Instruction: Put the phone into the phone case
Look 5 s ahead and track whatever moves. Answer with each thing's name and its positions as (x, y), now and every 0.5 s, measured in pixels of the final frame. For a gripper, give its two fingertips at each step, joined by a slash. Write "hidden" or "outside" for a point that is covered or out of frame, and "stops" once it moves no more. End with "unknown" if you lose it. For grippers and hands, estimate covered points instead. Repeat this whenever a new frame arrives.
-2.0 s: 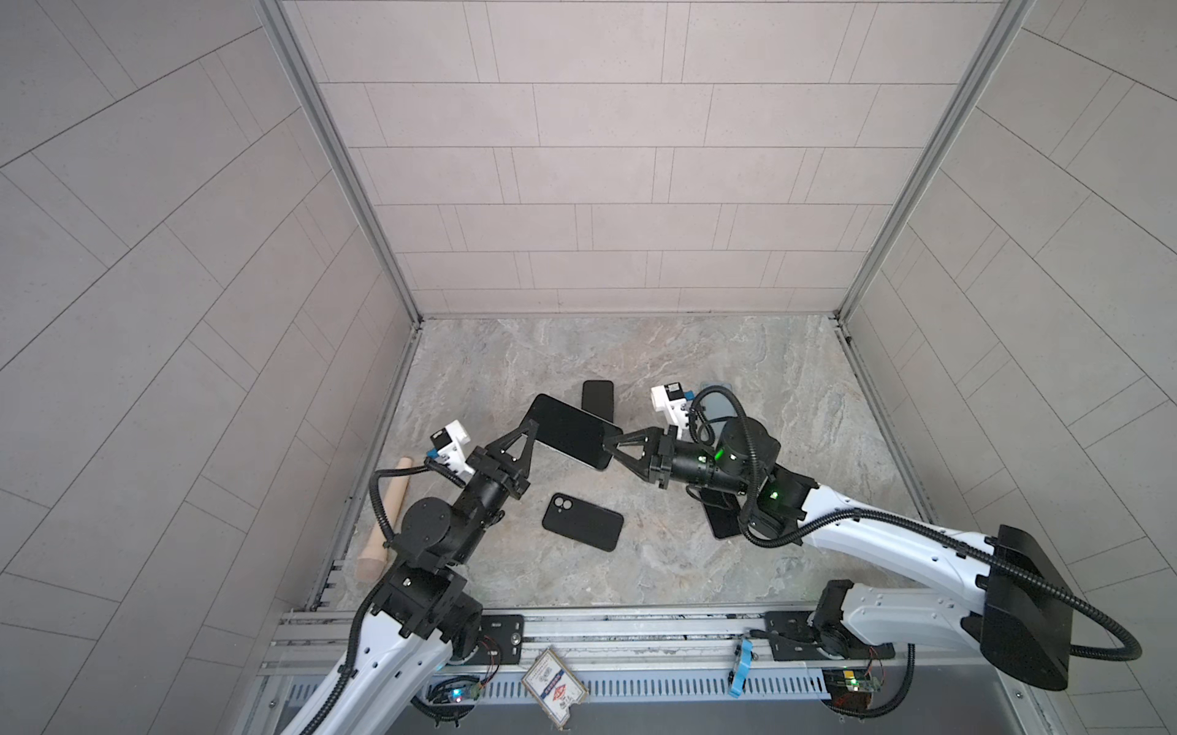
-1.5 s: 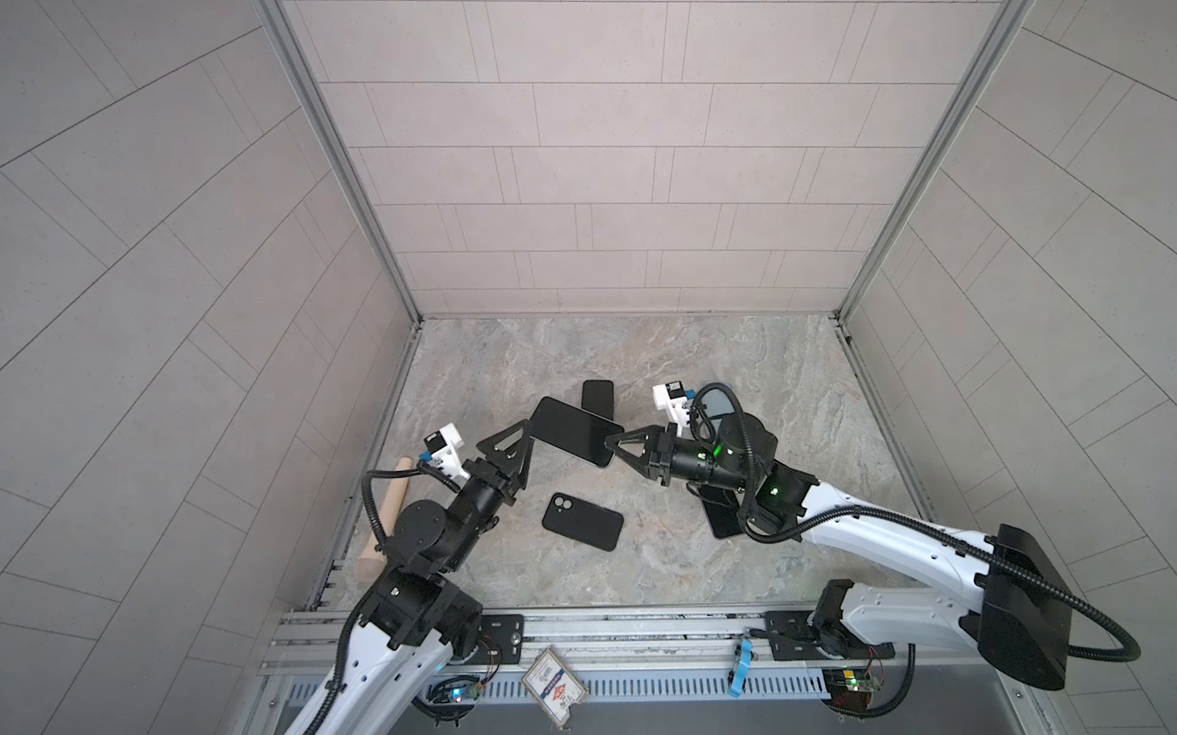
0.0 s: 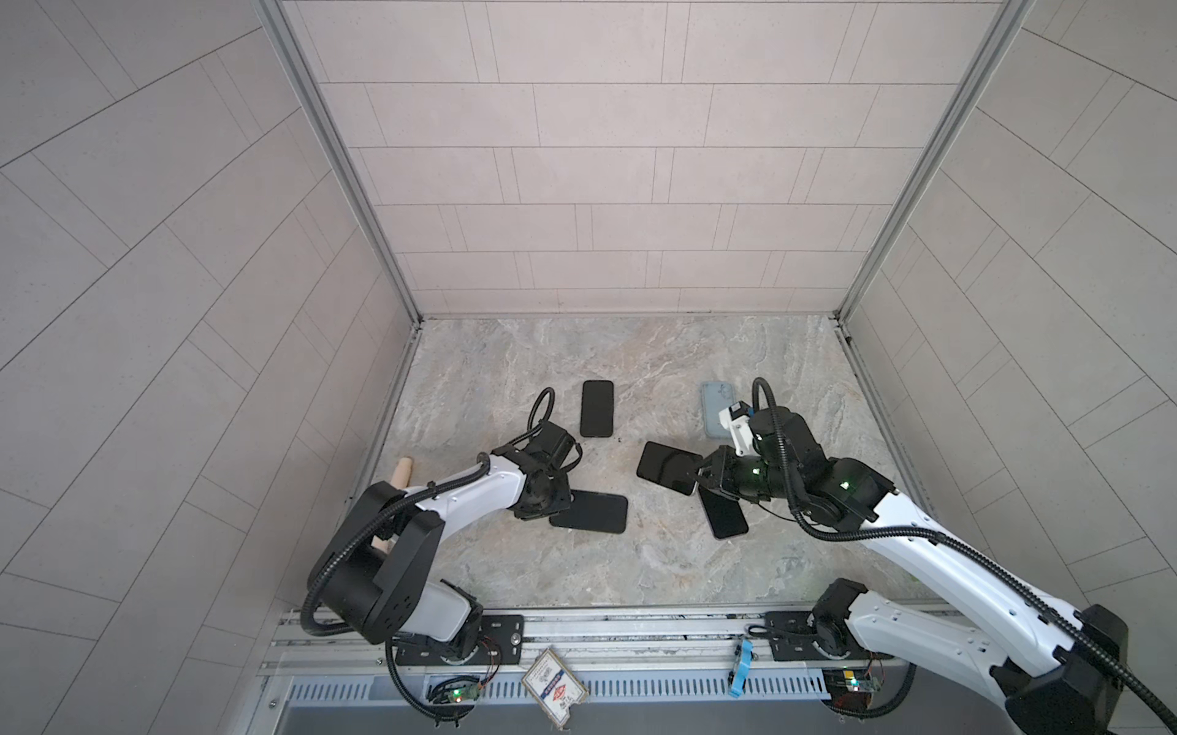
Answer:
black smartphone: (669, 467) (664, 487) (659, 507) (657, 509) (657, 509) stops
black phone case: (588, 511) (614, 510) (640, 509) stops
left gripper: (563, 503)/(568, 498) (588, 507)/(593, 500) (613, 510)/(618, 503) (615, 502)/(622, 496) (611, 501)/(619, 494) (615, 500)/(621, 491) (620, 496)/(624, 487) stops
right gripper: (695, 470)/(697, 480) (692, 487)/(694, 495) (688, 504)/(690, 511) stops

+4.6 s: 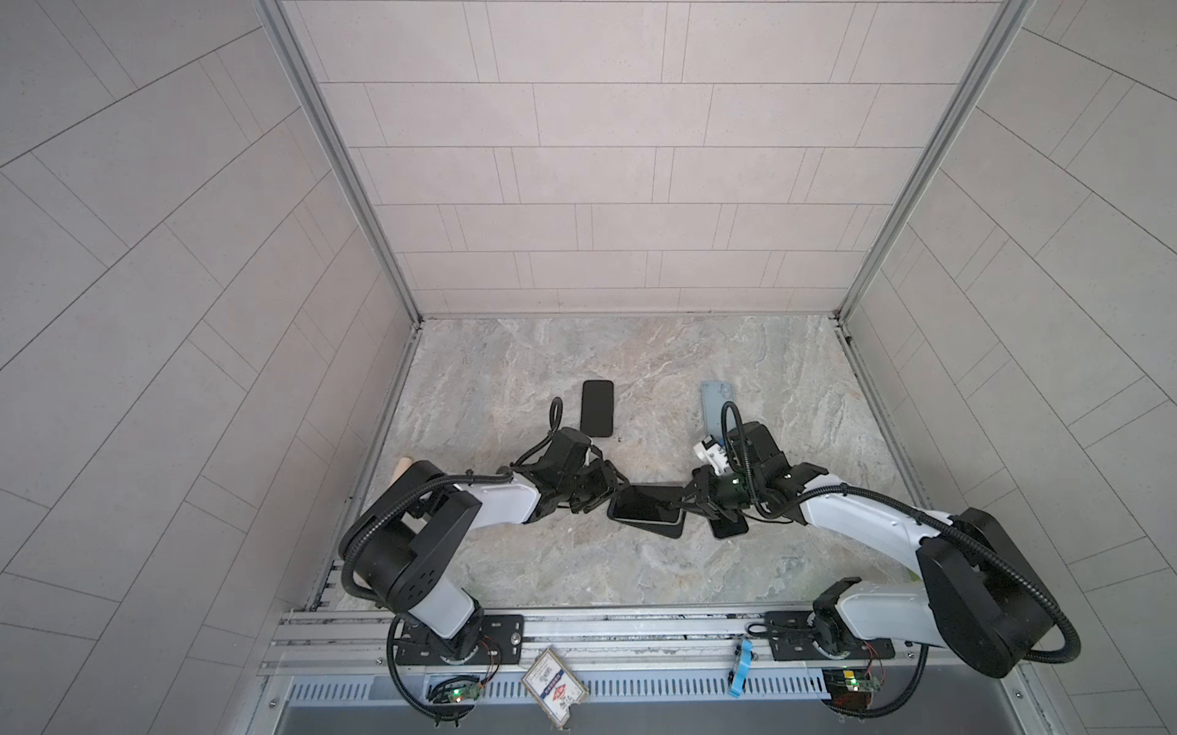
left gripper: (620, 491)/(627, 481) (620, 491)/(627, 481) (619, 490)/(627, 481) (617, 489)/(626, 480) (616, 489)/(625, 480) (617, 491)/(625, 482) (615, 493)/(623, 484) (607, 497)/(614, 488) (598, 503)/(604, 496) stops
right gripper: (680, 496)/(682, 505) (682, 499)/(683, 509) (681, 502)/(683, 511) (679, 502)/(681, 511) (674, 502)/(678, 512) (664, 503)/(672, 514) (660, 501)/(663, 513) (652, 499)/(652, 513) (645, 494)/(646, 513) (647, 489)/(649, 507) (671, 499)/(672, 516)

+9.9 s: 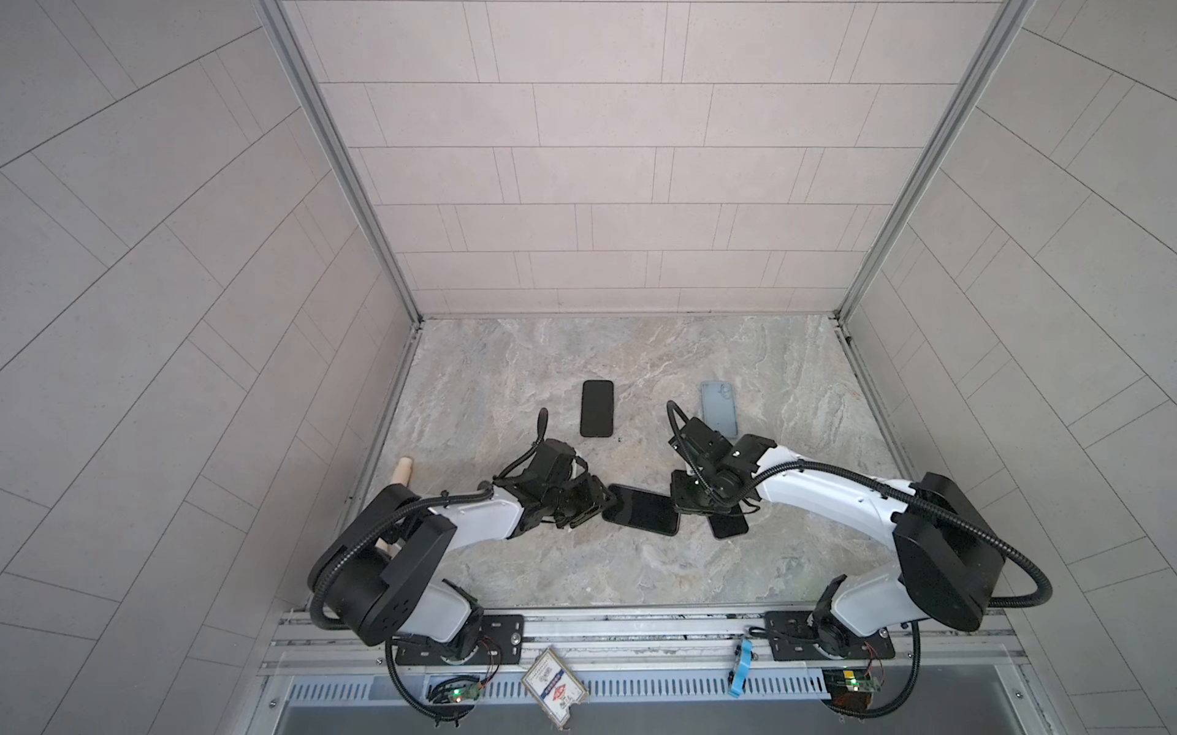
left gripper: (605, 505)/(611, 496) (600, 510)/(607, 501) (596, 521)/(603, 512) (584, 537)/(591, 527) (575, 544)/(582, 535) (590, 528)/(598, 519) (605, 514)/(612, 505) stops
right gripper: (673, 491)/(677, 509) (680, 489)/(684, 508) (679, 481)/(682, 498) (668, 475)/(671, 492) (666, 483)/(669, 502) (678, 490)/(682, 508) (686, 492)/(691, 510) (685, 500)/(690, 518) (678, 508)/(684, 526) (673, 512)/(679, 531) (669, 514)/(677, 533)

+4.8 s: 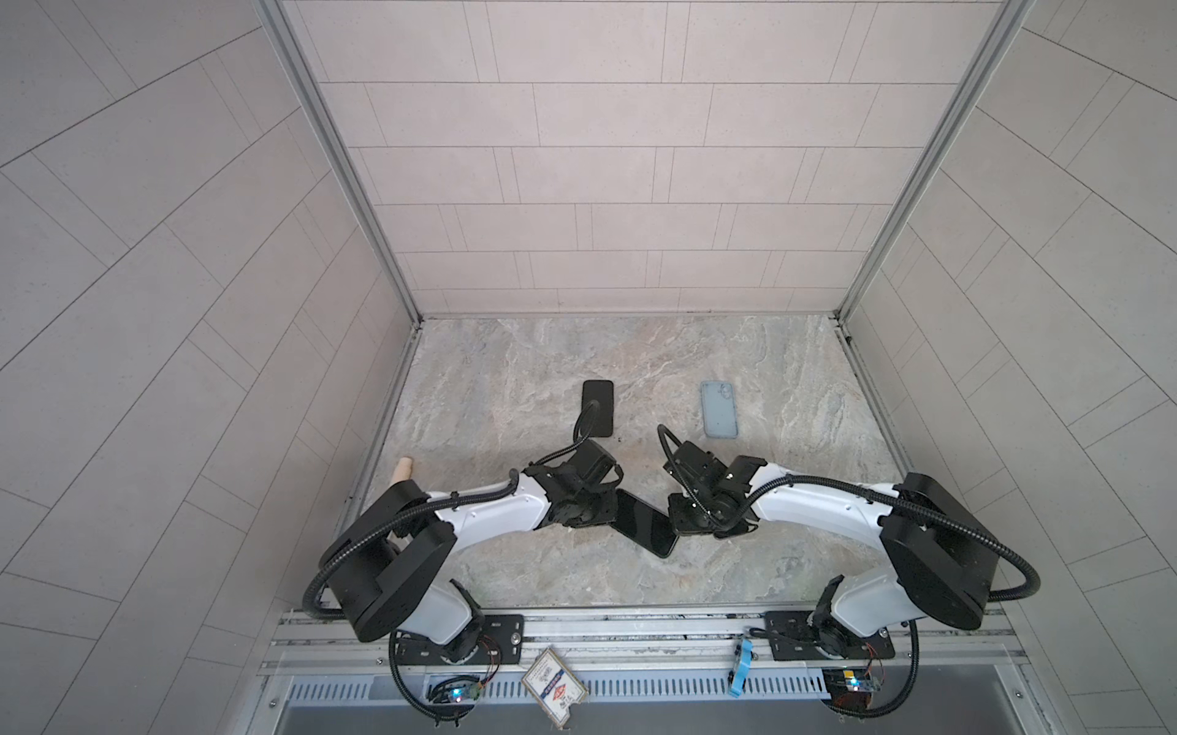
left gripper: (611, 518)/(618, 509) (611, 518)/(618, 509) (612, 518)/(619, 509) (612, 518)/(620, 509) (612, 518)/(620, 509) (612, 518)/(620, 509) (590, 498)/(597, 489) (552, 463)/(559, 456) (469, 470)/(480, 464) (444, 478)/(454, 473) (441, 478)/(451, 472)
right gripper: (669, 514)/(677, 533) (669, 515)/(677, 533) (668, 516)/(675, 534) (668, 516)/(674, 535) (666, 516)/(672, 537) (664, 517)/(669, 537) (654, 511)/(661, 529) (642, 498)/(649, 516) (624, 521)/(636, 543) (608, 537)/(621, 560) (613, 528)/(623, 549)

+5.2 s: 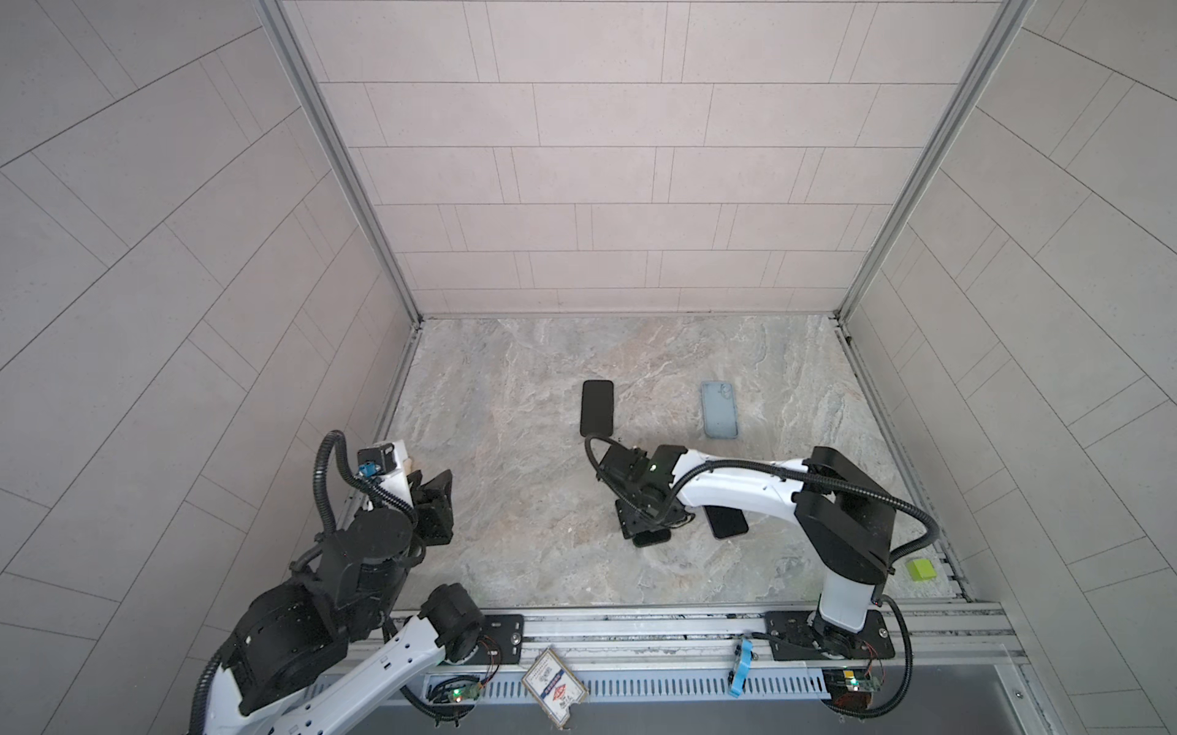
black smartphone: (645, 511) (649, 424) (640, 412) (645, 404) stops
black phone case: (645, 511) (649, 424) (640, 412) (645, 404) stops
light blue phone case: (719, 410) (719, 410) (719, 410) (719, 410) (719, 410) (719, 410) (678, 397) (647, 452) (639, 512) stops
right gripper: (620, 516)/(629, 537) (631, 434)/(669, 432) (620, 421)/(660, 417) (625, 408)/(670, 406) (692, 385)/(733, 392) (725, 401)/(749, 409) (688, 396)/(700, 408) (652, 449)/(667, 466) (635, 503)/(660, 523) (647, 503)/(666, 526) (630, 488)/(644, 515)

